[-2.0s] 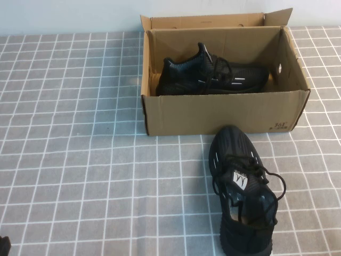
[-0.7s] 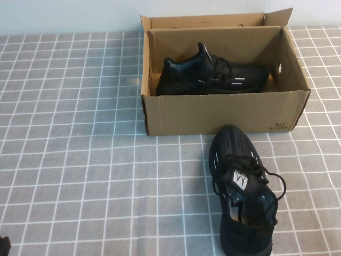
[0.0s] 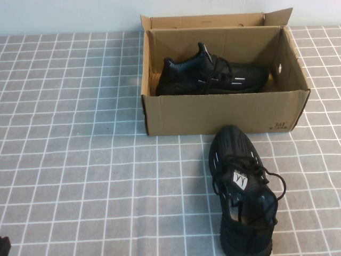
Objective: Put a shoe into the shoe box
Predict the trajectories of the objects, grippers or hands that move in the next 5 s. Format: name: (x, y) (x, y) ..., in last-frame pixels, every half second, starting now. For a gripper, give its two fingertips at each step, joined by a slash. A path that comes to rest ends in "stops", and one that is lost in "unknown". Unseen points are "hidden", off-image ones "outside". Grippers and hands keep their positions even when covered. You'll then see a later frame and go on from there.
black sneaker: (243, 192) (243, 192) (243, 192) (243, 192) (243, 192) (243, 192) (243, 192) (244, 192) (245, 192) (255, 202) (244, 184)
robot's right gripper: outside outside (247, 204)/(250, 199) (230, 201)/(237, 175) (239, 190)/(247, 165) (226, 192)/(236, 168) (235, 188)/(241, 162) (234, 190)/(240, 166) (236, 180)/(237, 177) (250, 177)/(250, 175) (246, 140)/(246, 138)

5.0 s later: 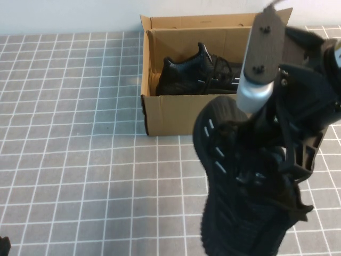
black sneaker: (244, 184) (246, 192) (241, 193) (228, 187) (235, 178) (238, 178) (240, 178) (245, 170) (247, 171) (256, 175) (256, 172)
robot's left gripper: (1, 242)/(1, 242) (1, 242)/(1, 242) outside (29, 188)/(29, 188) (124, 146)/(124, 146) (166, 117)/(166, 119) (177, 108)/(182, 129) (203, 127)/(205, 153) (222, 143)/(220, 168) (230, 142)/(227, 167) (229, 154)/(228, 158)
robot's right gripper: (246, 140)/(246, 138) (235, 144)/(235, 141) (231, 146)/(231, 144) (220, 146)/(220, 144) (226, 134)/(226, 132) (223, 142)/(222, 139) (223, 144)/(222, 142) (232, 134)/(231, 131) (229, 136)/(228, 133) (221, 140)/(219, 138) (218, 140)/(217, 137)

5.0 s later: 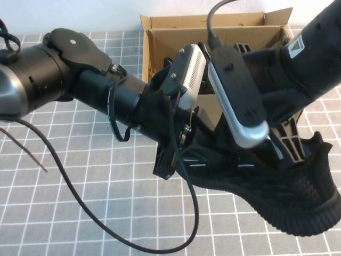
black sneaker: (256, 172) (237, 131) (237, 52) (233, 59) (232, 67) (231, 69) (229, 78) (227, 80) (223, 85) (220, 92) (220, 95)
robot's left gripper: (229, 154)/(228, 158) (221, 127)/(221, 129) (221, 26)/(222, 28) (220, 57)/(221, 58) (220, 64)/(220, 65) (224, 62)/(224, 63) (224, 78)/(224, 79) (226, 78)/(227, 78) (221, 87)/(221, 88) (219, 90)/(222, 98) (219, 19)/(230, 43)
robot's right gripper: (218, 140)/(217, 137) (241, 112)/(248, 93) outside outside outside outside outside outside outside outside outside

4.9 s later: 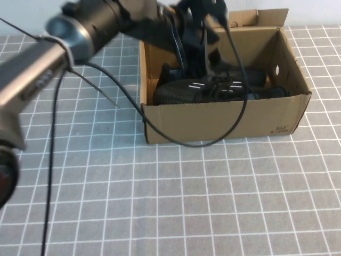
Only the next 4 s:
robot's left gripper: (220, 37)/(229, 60) (209, 5)/(215, 13) (191, 31)/(204, 43) (184, 67)/(199, 76) (172, 82)/(187, 90) (174, 88)/(181, 92) (176, 85)/(177, 85) (195, 65)/(207, 69) (207, 84)/(215, 86)

